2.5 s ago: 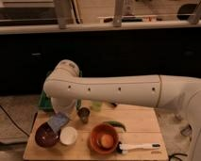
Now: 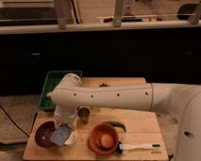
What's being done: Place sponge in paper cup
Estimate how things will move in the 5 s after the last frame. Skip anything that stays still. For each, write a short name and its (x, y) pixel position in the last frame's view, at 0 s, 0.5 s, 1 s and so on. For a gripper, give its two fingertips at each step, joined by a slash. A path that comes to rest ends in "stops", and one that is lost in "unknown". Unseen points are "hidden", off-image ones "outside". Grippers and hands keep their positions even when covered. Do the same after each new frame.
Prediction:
blue sponge: (61, 135) (63, 135) (65, 135) (66, 135) (67, 135) (65, 135) (67, 135) stops
robot's right gripper: (65, 131)/(63, 130) (67, 131)/(65, 131) (67, 132)/(65, 132) (68, 132)/(66, 132) (73, 131)/(62, 133) (80, 129)/(54, 133) (80, 129)/(54, 133) (80, 128)/(54, 132) (80, 126)/(53, 130) stops

